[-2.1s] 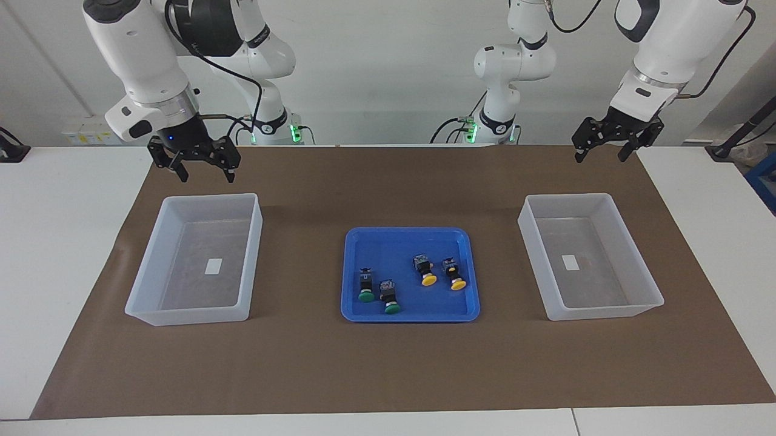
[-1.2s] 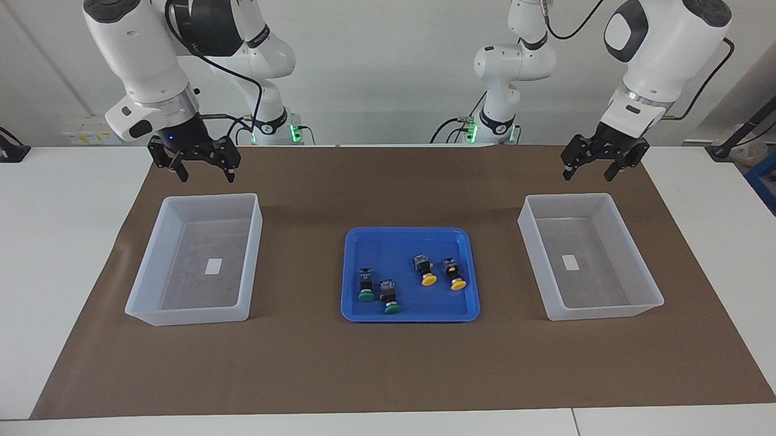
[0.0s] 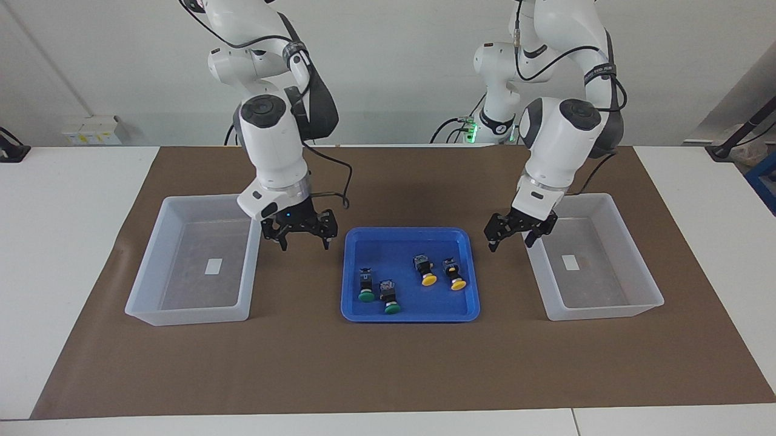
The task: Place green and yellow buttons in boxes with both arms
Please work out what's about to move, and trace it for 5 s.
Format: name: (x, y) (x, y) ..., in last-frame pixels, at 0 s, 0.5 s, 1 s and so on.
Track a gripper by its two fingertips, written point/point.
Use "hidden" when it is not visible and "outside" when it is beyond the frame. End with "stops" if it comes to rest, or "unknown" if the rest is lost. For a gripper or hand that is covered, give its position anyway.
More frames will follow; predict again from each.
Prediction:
green button: (366, 286) (366, 286) (366, 286) (367, 285) (370, 285) (314, 272) (250, 271) (206, 270) (186, 272) (187, 278) (187, 281)
yellow button: (453, 274) (453, 274) (453, 274) (453, 274) (453, 274) (452, 274) (466, 263) (528, 249) (597, 243) (604, 248) (574, 257)
robot's left gripper: (494, 250)/(527, 246) (470, 269)/(501, 263) (443, 276)/(472, 269) (441, 279)/(468, 272) (444, 282)/(462, 277) (447, 283)/(457, 280) (455, 273)/(465, 270) (526, 247)/(537, 243) (603, 246)/(614, 244) (577, 260)/(588, 259) (551, 272)/(562, 271)
robot's right gripper: (286, 247)/(324, 246) (327, 265)/(362, 262) (347, 279)/(380, 274) (360, 281)/(378, 278) (353, 276)/(365, 276) (301, 263)/(314, 265) (241, 262)/(254, 266) (194, 258)/(206, 262) (185, 266)/(197, 267) (181, 275)/(193, 276) (183, 276)/(214, 276)

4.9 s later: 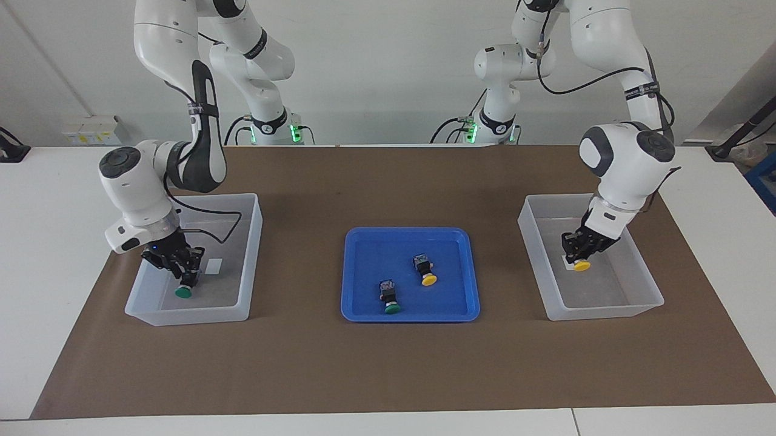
green button: (389, 297) (389, 297) (389, 297) (389, 297) (389, 297) (391, 297) (331, 282) (261, 264) (206, 260) (210, 277) (213, 279)
yellow button: (576, 256) (559, 265) stops
yellow button: (424, 270) (424, 270) (424, 270) (424, 270) (424, 270) (424, 270) (424, 271) (424, 271) (429, 271) (433, 271) (483, 259)
robot's left gripper: (550, 271)/(561, 270) (548, 272)/(573, 270) (571, 259)/(606, 258) (540, 252)/(574, 250) (470, 267)/(503, 264) (460, 280)/(489, 277) (435, 279)/(461, 276) (418, 274)/(442, 272) (423, 275)/(437, 274) (425, 275)/(439, 274) (469, 266)/(483, 262)
robot's right gripper: (178, 278)/(208, 277) (227, 265)/(264, 263) (301, 282)/(338, 271) (351, 294)/(384, 280) (374, 295)/(406, 282) (383, 296)/(397, 290) (347, 285)/(363, 281) (254, 257)/(271, 256) (202, 253)/(218, 253) (204, 271)/(219, 270) (197, 270)/(227, 269)

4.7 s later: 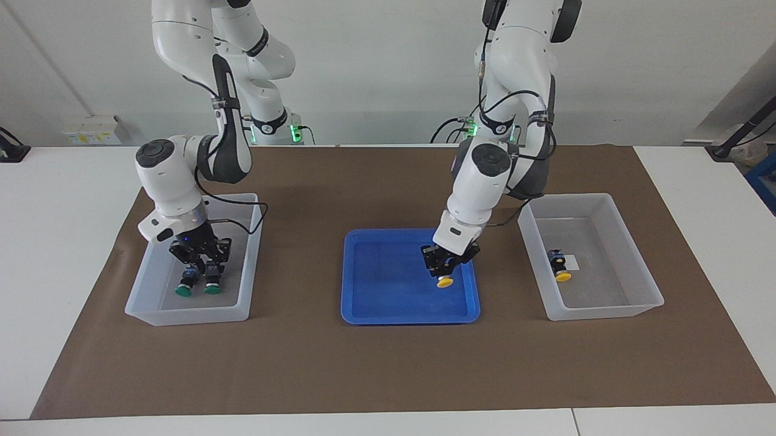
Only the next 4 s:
yellow button: (440, 271) (515, 249) (566, 248) (600, 249) (600, 258) (592, 268) stops
robot's left gripper: (433, 275)/(447, 273) (505, 254)/(519, 249) (579, 250)/(593, 247) (598, 256)/(611, 253) (585, 273)/(598, 270) (588, 258)/(618, 254) (601, 191)/(640, 190) (570, 176)/(610, 175) (574, 183)/(614, 182)
robot's right gripper: (205, 271)/(221, 270) (189, 269)/(226, 267) (173, 232)/(213, 231) (151, 189)/(195, 188) (151, 176)/(196, 175) (156, 177)/(201, 176) stops

